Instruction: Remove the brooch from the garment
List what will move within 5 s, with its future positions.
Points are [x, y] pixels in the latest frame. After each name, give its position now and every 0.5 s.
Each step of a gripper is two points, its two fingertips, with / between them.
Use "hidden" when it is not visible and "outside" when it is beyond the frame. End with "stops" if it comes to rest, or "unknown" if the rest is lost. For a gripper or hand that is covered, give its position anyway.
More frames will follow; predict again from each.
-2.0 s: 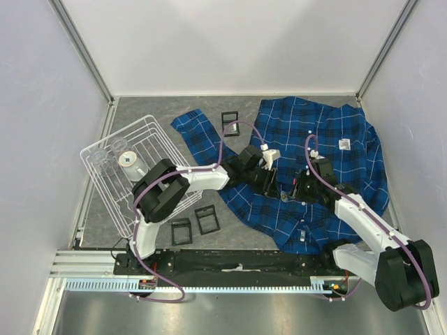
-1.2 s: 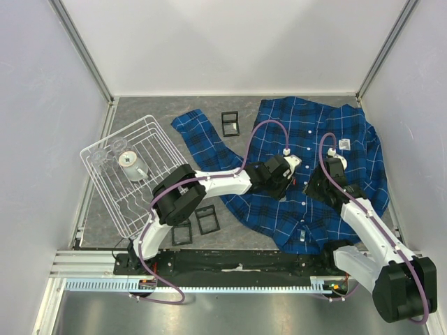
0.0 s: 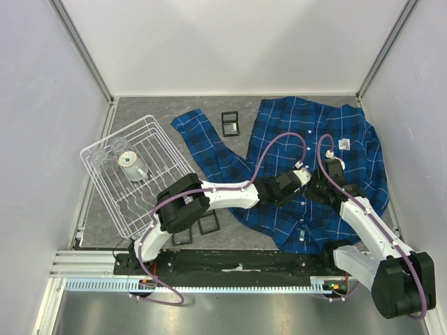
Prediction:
left gripper: [292, 200]/[281, 207] [290, 198]/[280, 204] [288, 196]/[279, 201] [284, 198]/[276, 204] [281, 197]/[273, 203] [278, 194]/[272, 199] [275, 190]/[270, 194] stops
right gripper: [306, 190]/[306, 195] [302, 190]/[302, 195] [298, 189]/[299, 195] [296, 190]/[297, 195] [294, 191]/[295, 197] [291, 192]/[293, 198] [286, 193]/[290, 198] [282, 194]/[287, 198] [280, 192]/[285, 197] stops

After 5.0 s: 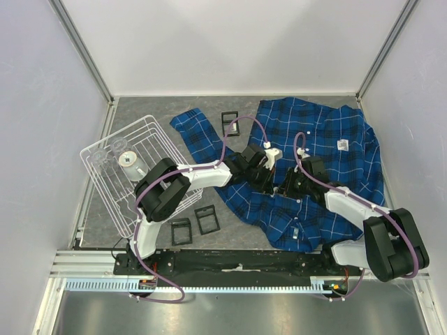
left gripper: [274, 191]/[270, 194] [273, 192]/[271, 195] [273, 192]/[271, 195] [272, 192]/[270, 195] [271, 196]/[269, 200] [271, 201]/[269, 205] [274, 200]/[271, 203] [272, 194]/[268, 197] [269, 195]/[265, 198] [275, 198]/[269, 201] [280, 197]/[273, 202]
right gripper: [278, 191]/[282, 195] [278, 192]/[282, 197] [277, 193]/[281, 198] [276, 191]/[280, 196] [277, 190]/[280, 195] [279, 193]/[282, 198] [281, 196]/[284, 202] [278, 192]/[283, 198] [272, 187]/[277, 193] [279, 184]/[283, 189] [288, 184]/[293, 188]

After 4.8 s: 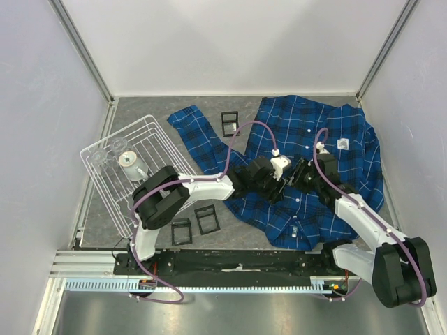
left gripper: [282, 199]/[275, 204] [278, 194]/[271, 199] [277, 189]/[270, 194] [275, 190]/[271, 193] [274, 193]/[270, 197] stops
right gripper: [288, 182]/[292, 186] [288, 186]/[292, 190] [282, 191]/[288, 195] [280, 191]/[286, 195] [278, 188]/[283, 192] [277, 187]/[282, 191] [276, 187]/[281, 191] stops

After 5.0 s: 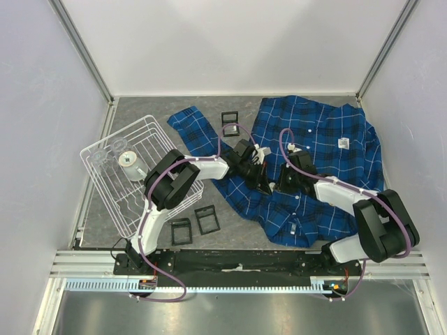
small round brooch: [272, 186] [272, 188] [275, 193] [276, 196] [276, 195] [275, 193] [274, 191] [274, 188] [277, 195] hidden hidden
left gripper: [272, 192]/[270, 195] [273, 194]/[271, 197] [275, 197]/[272, 200] [276, 200]/[273, 203] [276, 200]/[273, 203] [275, 199]/[272, 201] [274, 196]/[271, 199] [274, 194]/[271, 197] [277, 201]/[274, 205] [282, 204]/[279, 207] [293, 208]/[288, 209]
right gripper: [275, 186]/[279, 191] [274, 188]/[277, 193] [276, 191]/[277, 196] [276, 194]/[278, 200] [277, 196]/[278, 202] [276, 194]/[277, 201] [275, 192]/[276, 198] [276, 189]/[278, 195] [283, 194]/[285, 199] [291, 197]/[292, 203] [296, 198]/[297, 203]

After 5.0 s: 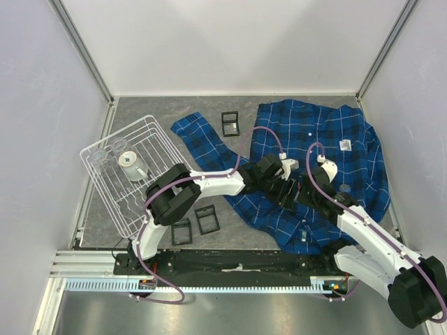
left gripper: [294, 208]/[289, 209] [280, 205]/[276, 207] [273, 198]/[269, 200] [268, 195]/[265, 197] [268, 196]/[265, 198] [267, 197]/[263, 199] [265, 197]/[262, 199] [263, 197]/[259, 199] [275, 190]/[272, 193] [282, 191]/[279, 194] [285, 193]/[282, 195]
right gripper: [297, 198]/[298, 203] [291, 197]/[293, 202] [285, 198]/[288, 203] [282, 199]/[284, 204] [274, 198]/[276, 203] [275, 198]/[277, 204] [280, 197]/[281, 202] [285, 195]/[287, 200] [286, 196]/[288, 202] stops

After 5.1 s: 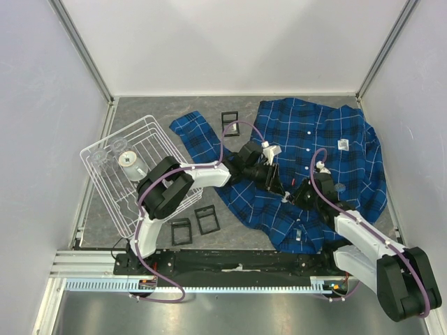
small round brooch: [286, 197] [284, 195] [282, 194] [282, 193] [283, 192] [284, 191] [283, 190] [283, 189] [282, 188] [280, 188] [251, 198]
left gripper: [286, 193]/[283, 195] [286, 189]/[283, 191] [283, 190]/[279, 192] [283, 191]/[279, 193] [283, 191]/[280, 193] [284, 189]/[281, 191] [282, 185]/[279, 187] [280, 181]/[277, 183] [275, 183]/[272, 185] [270, 187]/[266, 188] [245, 200]/[237, 204]
right gripper: [288, 198]/[291, 202] [286, 196]/[289, 202] [285, 195]/[288, 200] [285, 195]/[289, 200] [286, 194]/[289, 199] [286, 192]/[290, 197] [285, 190]/[288, 195] [284, 188]/[286, 194] [283, 187]/[284, 193] [282, 187]/[284, 193] [255, 196]/[256, 199]

